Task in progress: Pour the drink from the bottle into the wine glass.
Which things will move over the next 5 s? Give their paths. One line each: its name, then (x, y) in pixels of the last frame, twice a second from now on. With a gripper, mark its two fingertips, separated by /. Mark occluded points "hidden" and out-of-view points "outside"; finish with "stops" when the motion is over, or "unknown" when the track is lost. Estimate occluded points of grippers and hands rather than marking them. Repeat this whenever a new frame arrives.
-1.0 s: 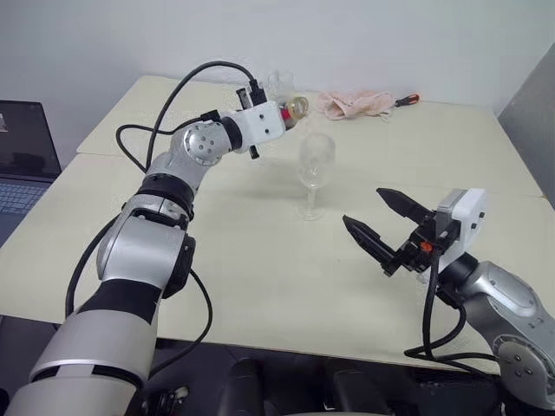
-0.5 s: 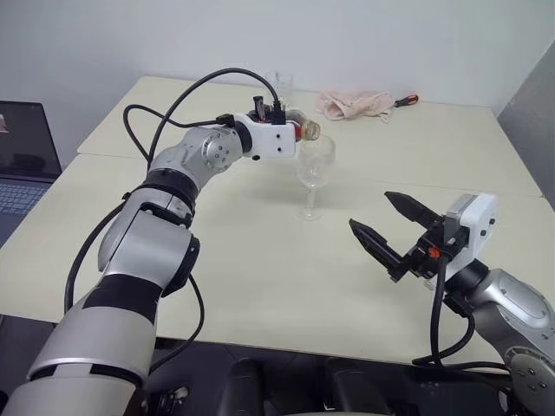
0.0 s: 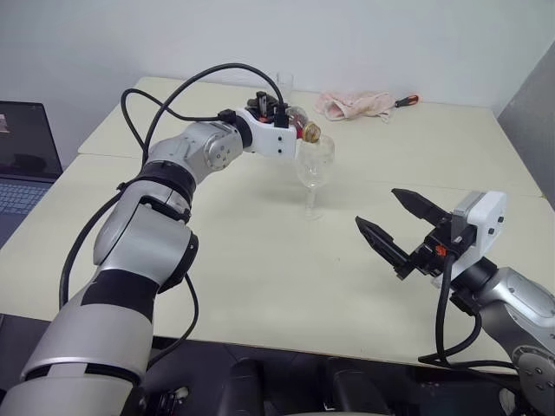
plastic cola bottle: (280, 117) (280, 111) (279, 109) (276, 105) (271, 101) (265, 102) (251, 115) (238, 129) (186, 166) (180, 177) (180, 179)
left gripper: (281, 101)/(277, 129) (283, 97)/(272, 124) (282, 95)/(270, 122) (278, 91)/(266, 118) (274, 87)/(261, 114) (267, 88)/(257, 114) (243, 106)/(253, 123) (219, 123)/(250, 133) (168, 166)/(200, 166) (164, 178)/(197, 176) (159, 186)/(195, 192)
right gripper: (356, 217)/(391, 190) (359, 217)/(395, 189) (363, 216)/(398, 189) (364, 216)/(400, 189) (365, 216)/(401, 188) (363, 213)/(400, 184) (350, 194)/(386, 163) (337, 176)/(373, 141) (282, 216)/(308, 185) (271, 216)/(297, 187) (273, 224)/(297, 193)

